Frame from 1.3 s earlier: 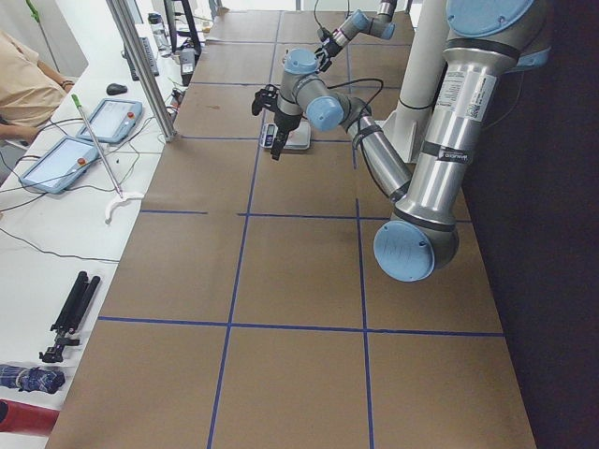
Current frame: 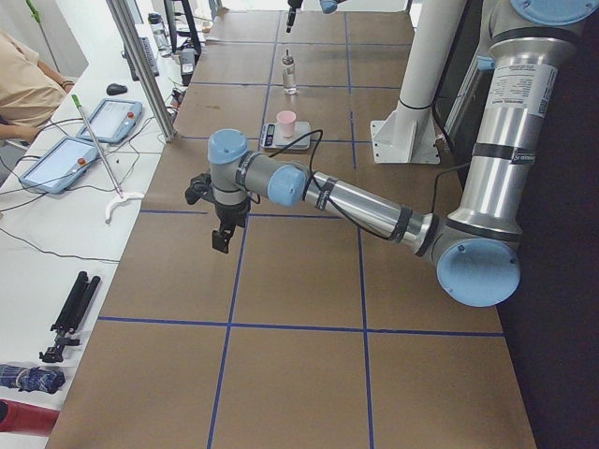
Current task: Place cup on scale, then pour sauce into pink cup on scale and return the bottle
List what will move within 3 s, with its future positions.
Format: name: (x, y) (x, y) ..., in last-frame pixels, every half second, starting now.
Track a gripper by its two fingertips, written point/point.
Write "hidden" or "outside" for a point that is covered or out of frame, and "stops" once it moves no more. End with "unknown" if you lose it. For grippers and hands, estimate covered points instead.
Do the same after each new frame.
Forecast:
robot's left gripper: (227, 246)/(243, 223) (219, 294)/(234, 266) (230, 323)/(245, 292) stops
robot's right gripper: (292, 35)/(292, 29) (288, 18)/(289, 12) (294, 15)/(295, 8) stops

